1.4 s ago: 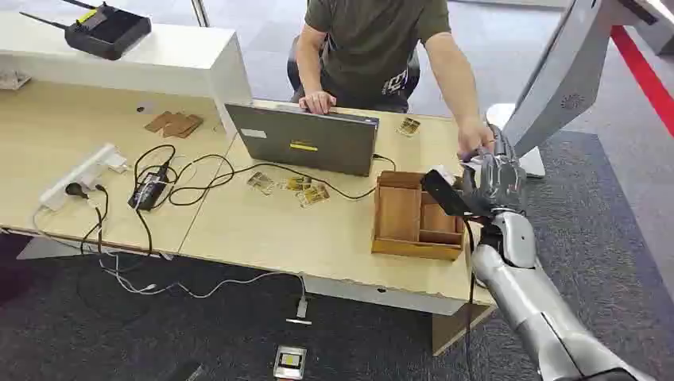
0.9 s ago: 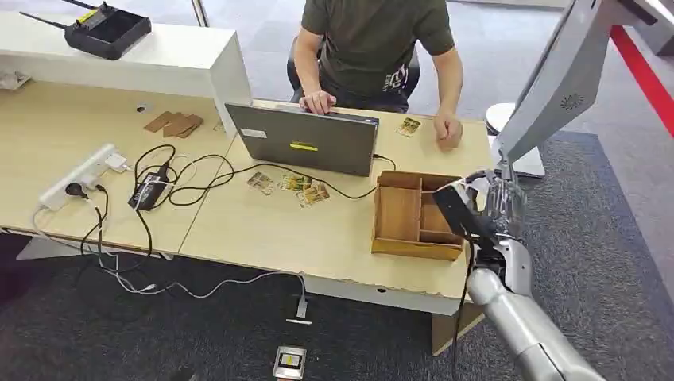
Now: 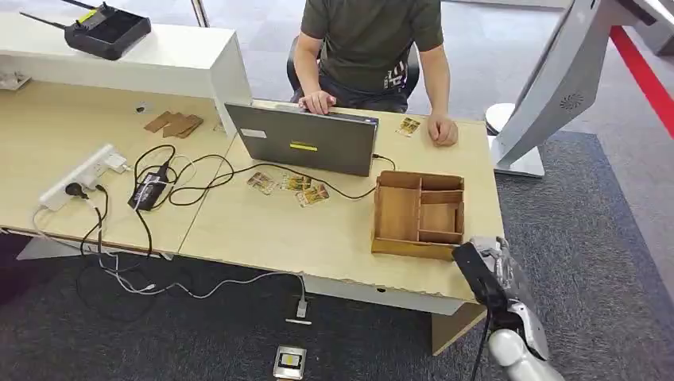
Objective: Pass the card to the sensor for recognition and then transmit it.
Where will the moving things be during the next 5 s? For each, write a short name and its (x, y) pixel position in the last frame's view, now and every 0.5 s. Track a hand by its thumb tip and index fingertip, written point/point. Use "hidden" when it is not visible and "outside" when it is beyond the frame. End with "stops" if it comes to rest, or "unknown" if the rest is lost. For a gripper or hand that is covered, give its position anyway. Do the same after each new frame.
white card: hidden hidden hidden (419, 116) (421, 118) (423, 120) (424, 122) (434, 127) (432, 128) hidden hidden
robot hand: (478, 248)/(500, 240) (470, 217)/(493, 201) (463, 185)/(485, 163) (455, 154)/(477, 124) (454, 169)/(474, 135) (454, 185)/(470, 146) (453, 200)/(467, 157) (461, 238)/(468, 174) (437, 264)/(431, 197) (428, 264)/(427, 205) (419, 263)/(423, 213)
human hand on the right: (432, 137)/(439, 141) (429, 128)/(435, 134) (425, 119)/(430, 126) (422, 111)/(425, 119) (424, 111)/(428, 118) (425, 111)/(430, 117) (427, 112)/(433, 116) (425, 120)/(433, 121) (420, 114)/(434, 127) (413, 121)/(430, 137) (405, 127)/(425, 146)

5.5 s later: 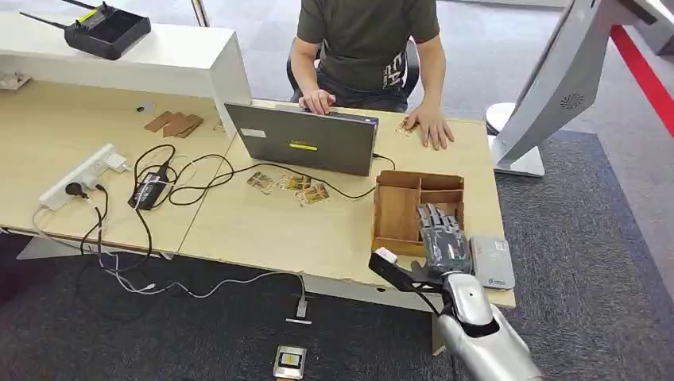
robot hand: (415, 258)/(419, 207) (424, 259)/(432, 210) (432, 256)/(442, 205) (436, 252)/(446, 206) (440, 247)/(446, 220) (438, 242)/(437, 229) (434, 238)/(435, 228) stops

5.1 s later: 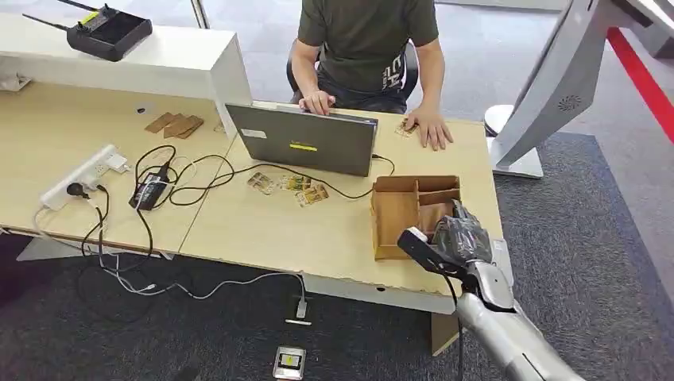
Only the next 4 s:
yellow printed card: hidden hidden (434, 213) hidden hidden hidden (405, 104) (426, 106) (436, 119)
robot hand: (433, 237)/(438, 226) (439, 234)/(443, 221) (433, 219)/(439, 205) (409, 182)/(414, 168) (388, 161)/(394, 146) (383, 161)/(389, 146) (413, 166)/(419, 129) (516, 213)/(548, 184) outside
human hand on the right: (404, 128)/(423, 147) (404, 128)/(424, 146) (405, 128)/(424, 146) (407, 115)/(422, 130) (397, 104)/(404, 110) (385, 132)/(393, 137) (398, 116)/(402, 125) (418, 102)/(424, 109) (417, 113)/(427, 124)

